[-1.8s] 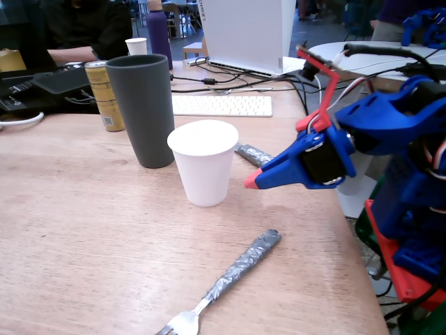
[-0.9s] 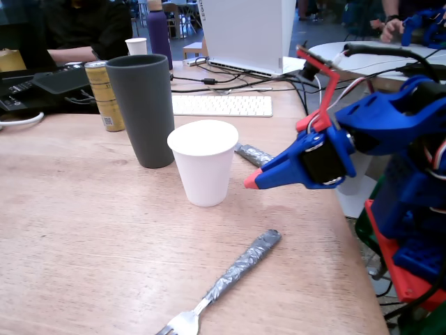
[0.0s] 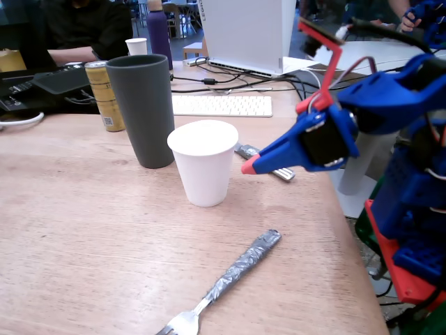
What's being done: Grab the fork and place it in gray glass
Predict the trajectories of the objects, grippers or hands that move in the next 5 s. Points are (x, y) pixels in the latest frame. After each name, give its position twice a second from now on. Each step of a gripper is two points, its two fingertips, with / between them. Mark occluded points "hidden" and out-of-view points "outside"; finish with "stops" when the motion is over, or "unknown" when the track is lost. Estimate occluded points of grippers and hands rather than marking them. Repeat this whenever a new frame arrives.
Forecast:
gripper: (242, 166)/(242, 166) (250, 92)/(250, 92) (277, 58)/(277, 58) (340, 147)/(340, 146) (274, 189)/(274, 189) (257, 205)/(257, 205) (209, 251)/(208, 251) (223, 292)/(222, 292) (220, 276)/(220, 276) (223, 277)/(204, 253) (219, 288)/(201, 265)

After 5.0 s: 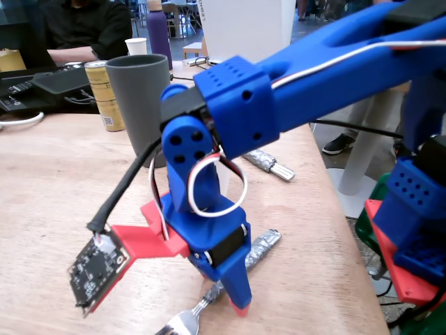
fork with tape-wrapped handle: (220, 287) (220, 287) (208, 285) (216, 213) (185, 111) (158, 26) hidden hidden (128, 3) (132, 34) (136, 73)
gripper: (219, 288)/(201, 265) (215, 303)/(198, 282) (215, 302)/(213, 299) (241, 224)/(238, 222) (232, 145)/(229, 142) outside outside outside outside (124, 44)/(126, 43) (126, 59)/(133, 57)

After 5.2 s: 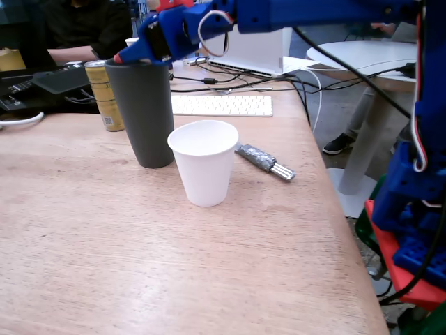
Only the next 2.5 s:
fork with tape-wrapped handle: (145, 95) (154, 97) stops
gripper: (126, 58)/(137, 55) outside outside (216, 84)/(222, 81) (235, 166)/(240, 159) (252, 193)/(252, 192)

